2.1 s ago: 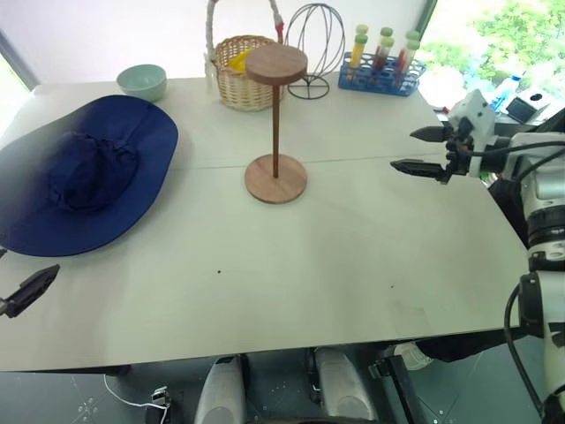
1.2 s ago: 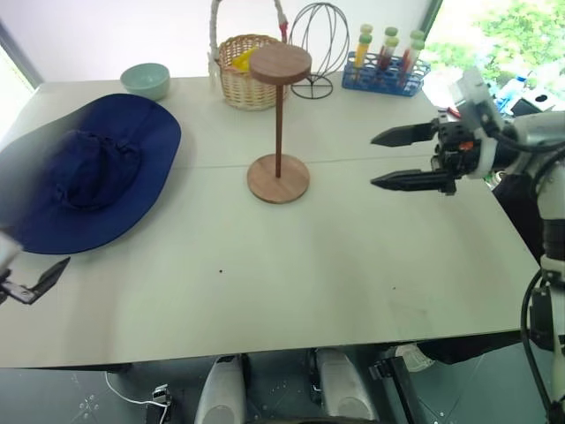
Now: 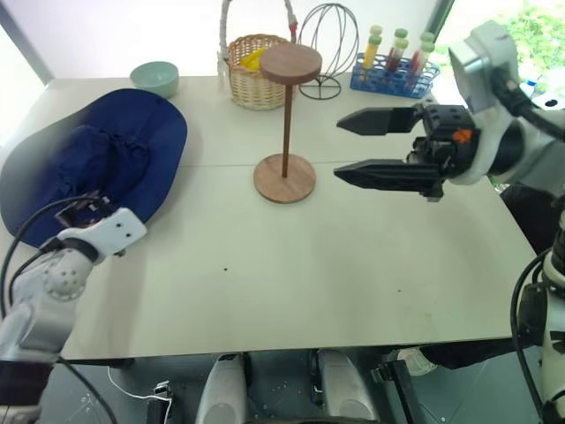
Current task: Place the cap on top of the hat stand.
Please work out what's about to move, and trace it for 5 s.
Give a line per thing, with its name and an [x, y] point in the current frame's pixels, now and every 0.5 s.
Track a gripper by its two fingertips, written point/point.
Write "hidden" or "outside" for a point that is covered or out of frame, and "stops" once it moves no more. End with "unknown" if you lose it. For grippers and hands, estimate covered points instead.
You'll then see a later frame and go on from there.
navy blue wide-brim hat: [94, 166] [97, 166] [98, 164] [96, 160] [97, 149] [103, 105] [143, 33] [206, 6] [310, 12] [332, 27] [326, 46]
left gripper: [97, 190]/[132, 218] [85, 218]/[115, 250] [95, 200]/[119, 227] [87, 184]/[107, 207] [90, 173]/[96, 180] [78, 117]/[83, 125] outside outside outside outside [238, 14]/[240, 18]
right gripper: [335, 125]/[333, 171] [341, 132]/[336, 176] [340, 125]/[338, 170] [342, 117]/[339, 162] [356, 110]/[350, 155] [389, 88]/[379, 135] [417, 54]/[401, 105] [437, 35]/[418, 85] [459, 33]/[436, 83] [468, 33]/[443, 81] [470, 48]/[447, 95]

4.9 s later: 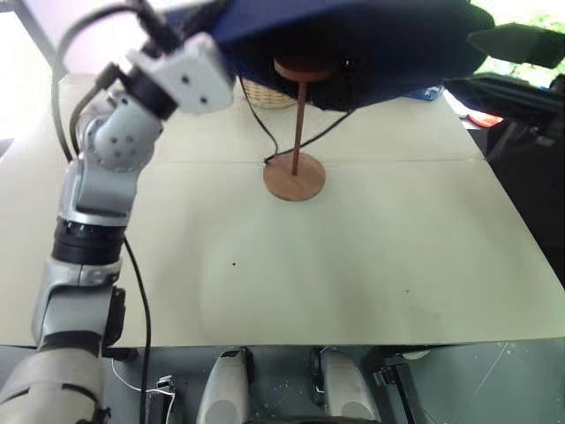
navy blue wide-brim hat: [327, 37] [323, 83] [295, 103] [302, 113] [293, 114] [289, 113] [288, 111] [287, 108] [291, 115] [290, 121] [289, 127]
left gripper: [235, 0]/[238, 4] [249, 72]/[248, 77] [230, 90]/[229, 95] [211, 106]/[230, 149] [171, 133]/[190, 183] [118, 143]/[132, 189] [108, 123]/[116, 169] [109, 120]/[116, 165] [108, 111]/[117, 155] [115, 105]/[124, 149] [122, 100]/[132, 142]
right gripper: [466, 37]/[441, 83] [484, 93]/[469, 141] [532, 100]/[512, 151] [492, 98]/[474, 145] [457, 114]/[440, 164] [405, 142]/[386, 196] [375, 150]/[356, 191] [373, 144]/[372, 149] [380, 115]/[380, 122] [376, 122]/[373, 137] [371, 130]/[366, 153]

